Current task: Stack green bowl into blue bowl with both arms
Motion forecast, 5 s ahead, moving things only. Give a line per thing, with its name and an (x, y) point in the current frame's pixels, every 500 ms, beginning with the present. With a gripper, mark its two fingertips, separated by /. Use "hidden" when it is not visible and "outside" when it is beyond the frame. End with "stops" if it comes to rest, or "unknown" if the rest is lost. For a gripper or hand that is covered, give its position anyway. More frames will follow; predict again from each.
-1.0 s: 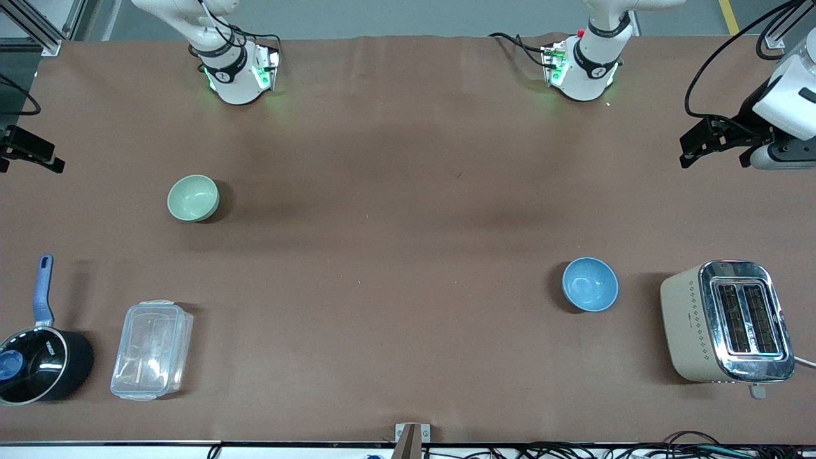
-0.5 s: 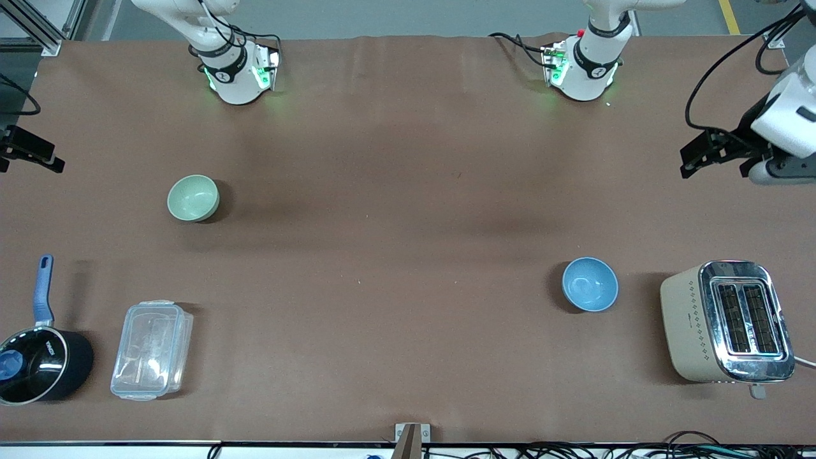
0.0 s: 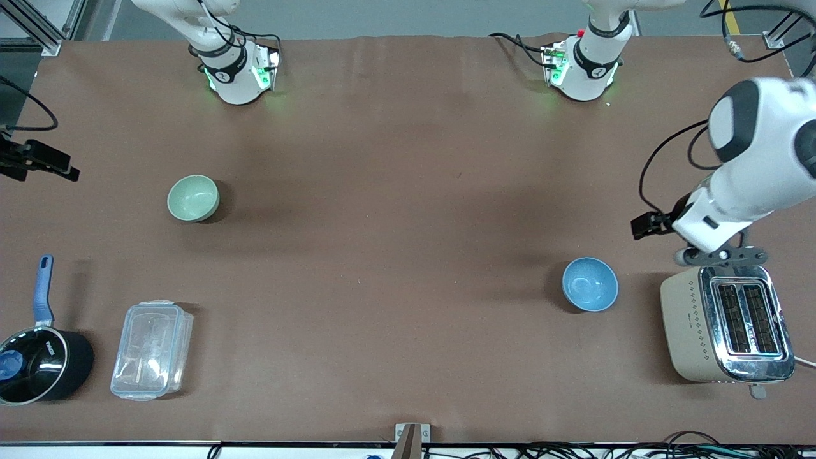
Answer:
green bowl: (192, 198) (192, 198) (192, 198) (192, 198) (189, 197) (182, 197) (176, 196) (223, 202) (286, 210) (346, 218) (367, 221)
blue bowl: (590, 284) (590, 284) (589, 284) (588, 283) (548, 273) (483, 257) (418, 241) (394, 235) (381, 231) (370, 228) (370, 228)
robot's left gripper: (638, 235)/(682, 234) (618, 265)/(655, 263) (614, 280)/(639, 278) (610, 285)/(620, 284) (604, 288)/(605, 288) (534, 262)/(536, 261) (441, 234)/(443, 234) (395, 224)/(398, 224) (387, 236)/(407, 234) (465, 266)/(504, 258) (570, 244)/(617, 242)
robot's right gripper: (26, 176)/(75, 176) (79, 203)/(120, 202) (113, 199)/(146, 199) (144, 201)/(172, 202) (166, 201)/(183, 201) (180, 197)/(181, 197) (156, 196)/(157, 196) (190, 209)/(192, 209) (278, 217)/(279, 217) (325, 211)/(327, 212) (345, 213)/(346, 213)

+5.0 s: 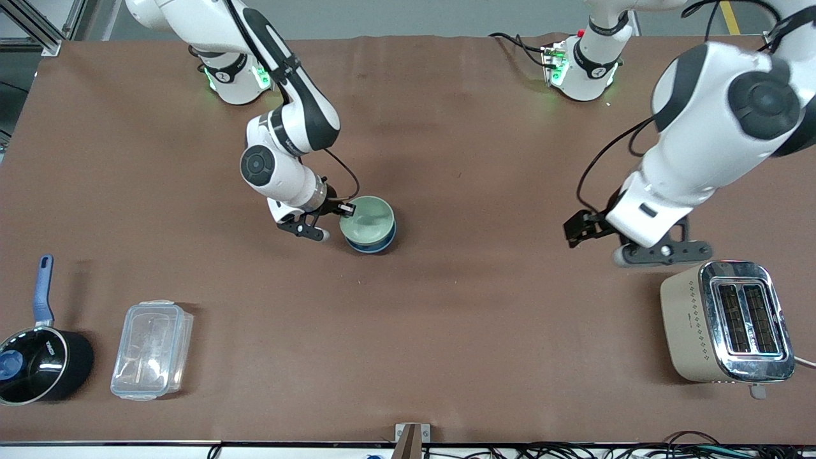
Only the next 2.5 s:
robot's left gripper: (572, 243)/(619, 241) (656, 186)/(712, 187) (691, 149)/(748, 148) (680, 147)/(737, 147) stops
robot's right gripper: (345, 213)/(347, 213) (345, 212)/(353, 214) (331, 214)/(358, 224) (208, 223)/(240, 232) (110, 228)/(148, 233) (32, 178)/(80, 181)

